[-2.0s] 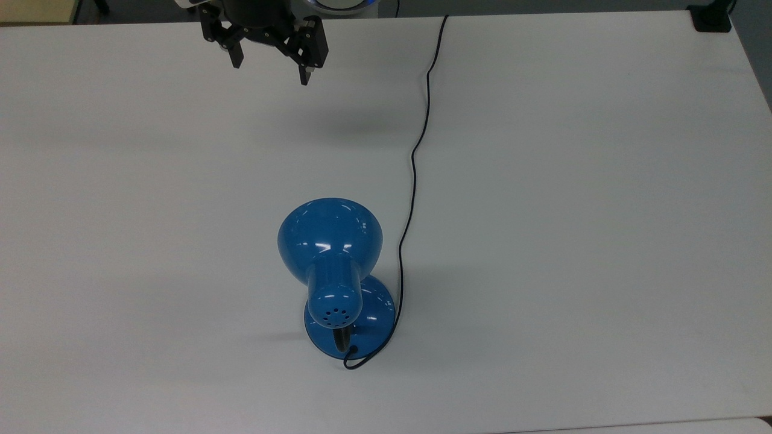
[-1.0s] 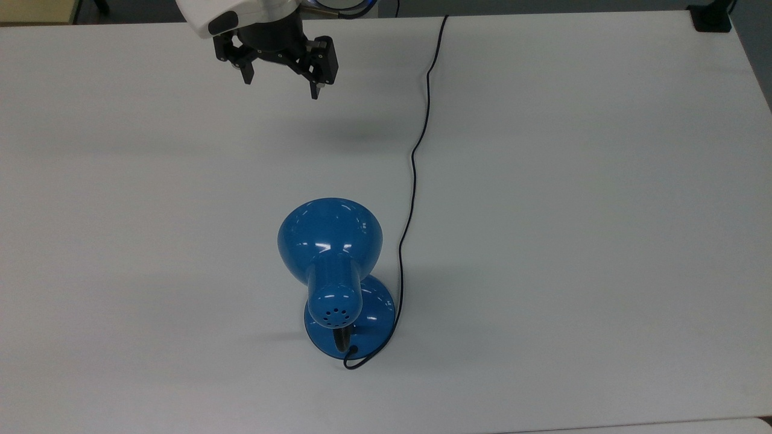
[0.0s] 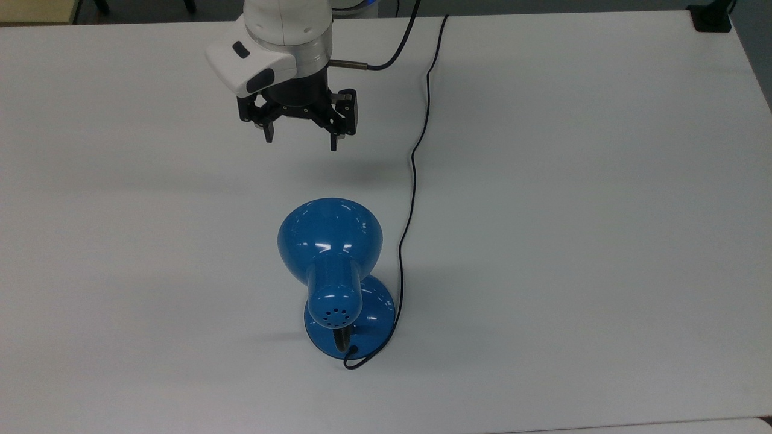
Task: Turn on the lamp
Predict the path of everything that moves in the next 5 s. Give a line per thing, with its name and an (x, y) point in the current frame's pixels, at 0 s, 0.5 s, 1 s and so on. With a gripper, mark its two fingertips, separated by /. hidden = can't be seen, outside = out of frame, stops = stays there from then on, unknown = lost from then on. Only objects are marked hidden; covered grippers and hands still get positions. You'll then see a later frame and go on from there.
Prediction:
black two-finger gripper: (269, 141)/(333, 149) (317, 183)/(325, 184) (332, 230)/(338, 230) (337, 254)/(343, 254) (352, 263)/(358, 263) (356, 281)/(362, 281) (353, 287)/(359, 287) (353, 291)/(359, 291) (352, 291)/(358, 291) (346, 287)/(352, 287) (335, 280)/(341, 280)

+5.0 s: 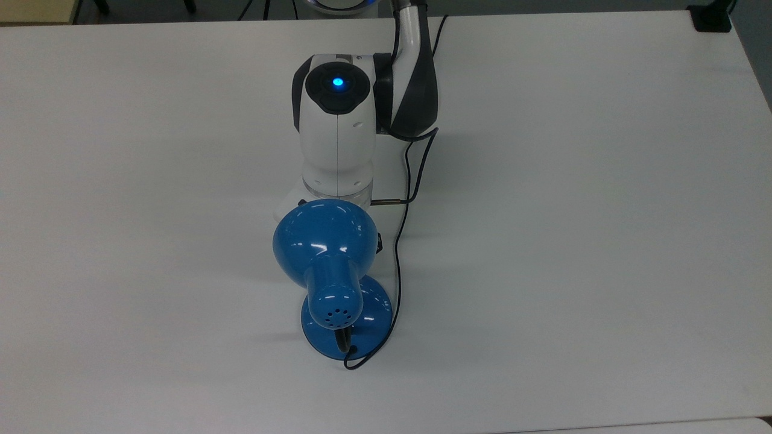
black two-finger gripper: (335, 280)/(341, 280) (339, 279)/(345, 279) (345, 282)/(351, 282) (348, 284)/(354, 284) (350, 285)/(356, 285) (346, 269)/(352, 269) (340, 263)/(346, 263) (327, 263)/(334, 263) (316, 264)/(322, 264) (324, 271)/(330, 271) (336, 281)/(342, 281)

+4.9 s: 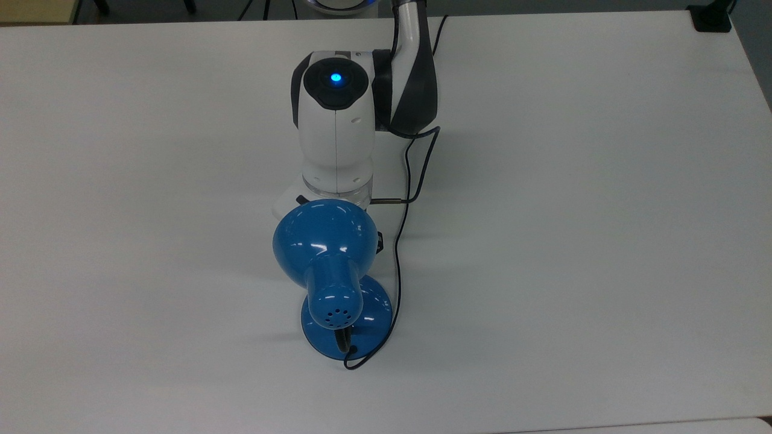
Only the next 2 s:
black two-finger gripper: (335, 280)/(341, 280) (339, 287)/(345, 287) (341, 290)/(347, 290) (342, 294)/(349, 294) (329, 253)/(335, 253)

